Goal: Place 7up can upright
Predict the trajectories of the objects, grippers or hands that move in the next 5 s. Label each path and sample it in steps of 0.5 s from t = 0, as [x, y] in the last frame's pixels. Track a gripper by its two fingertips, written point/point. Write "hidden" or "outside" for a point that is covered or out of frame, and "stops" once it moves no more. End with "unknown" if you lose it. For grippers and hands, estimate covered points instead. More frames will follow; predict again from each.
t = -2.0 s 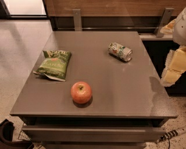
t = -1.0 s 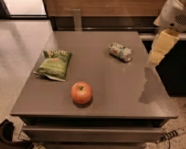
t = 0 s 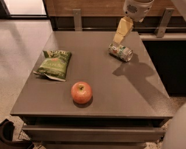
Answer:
robot gripper with yellow fingers: [115, 45]/[135, 28] [115, 45]/[136, 31] [116, 48]/[137, 36] [113, 49]/[135, 36] [106, 51]/[129, 38] [107, 51]/[132, 39] [108, 51]/[134, 39] [110, 52]/[135, 40] [111, 53]/[131, 41] [112, 54]/[128, 43] [113, 54]/[125, 44]

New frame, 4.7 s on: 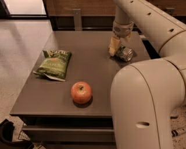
silver and green 7up can: [121, 52] [122, 51] [122, 50] [121, 49] [125, 45] [131, 41] [139, 38] [138, 36] [134, 34] [129, 35] [125, 38]
robot gripper with yellow fingers: [112, 55]/[127, 43] [114, 53]/[124, 45] [114, 53]/[123, 45] [113, 52]/[122, 44] [116, 48]/[124, 40] [122, 43]/[129, 36] [129, 40]/[135, 33] [128, 37]/[133, 30] [125, 36]/[129, 28] [122, 36]/[125, 28] [119, 40]/[122, 31]

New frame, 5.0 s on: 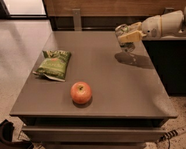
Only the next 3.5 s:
silver and green 7up can: [125, 38] [119, 40] [117, 42] [118, 44] [118, 46] [119, 47] [118, 46] [117, 45]
robot gripper with yellow fingers: [119, 40]/[122, 31] [114, 40]/[117, 32] [112, 41]/[115, 34] [113, 43]/[116, 36] [114, 46]/[117, 38] [115, 47]/[118, 40] [113, 47]/[117, 39] [113, 49]/[116, 38]

